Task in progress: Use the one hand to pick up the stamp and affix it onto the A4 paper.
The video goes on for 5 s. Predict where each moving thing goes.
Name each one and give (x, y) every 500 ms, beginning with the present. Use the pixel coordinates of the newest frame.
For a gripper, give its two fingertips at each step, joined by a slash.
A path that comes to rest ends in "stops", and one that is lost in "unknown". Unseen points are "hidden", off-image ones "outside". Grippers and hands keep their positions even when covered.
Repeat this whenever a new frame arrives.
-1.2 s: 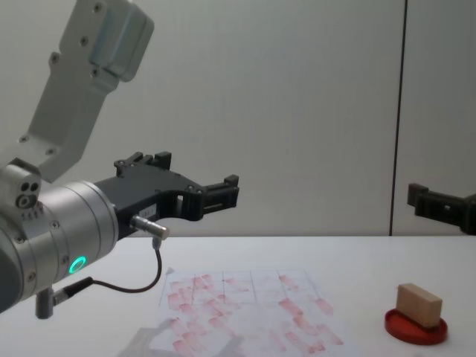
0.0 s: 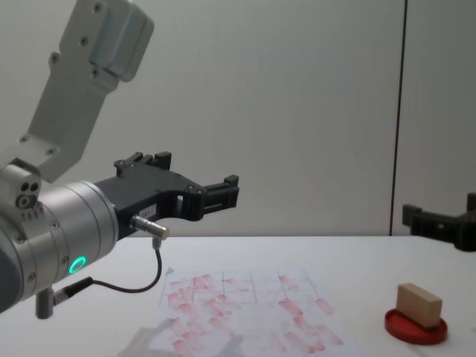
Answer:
wooden block stamp: (419, 306) (419, 306) (419, 305) (420, 305) (422, 304) (418, 299) (385, 285) (340, 290) (316, 318) (307, 346) (307, 355)
robot's right gripper: (402, 216)/(462, 204) (396, 259)/(452, 246) (392, 283)/(446, 271) (393, 296)/(442, 286) (403, 302)/(429, 297) (409, 295)/(421, 292) (380, 277)/(392, 274) (326, 282)/(337, 277) (299, 315)/(310, 309) (296, 344)/(307, 336) (296, 352)/(307, 344)

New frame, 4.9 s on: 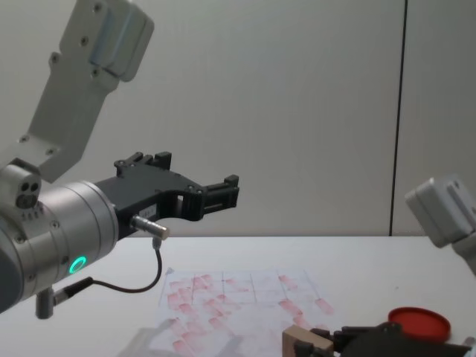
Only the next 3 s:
wooden block stamp: (307, 355) (305, 354) (311, 300) (352, 262) (397, 265) (415, 286) (422, 303)
robot's right gripper: (296, 352)/(307, 343) (294, 352)/(305, 344) (296, 298)/(307, 291) (339, 254)/(350, 248) (385, 261)/(397, 256) (403, 282)/(415, 277) (403, 292)/(422, 284)

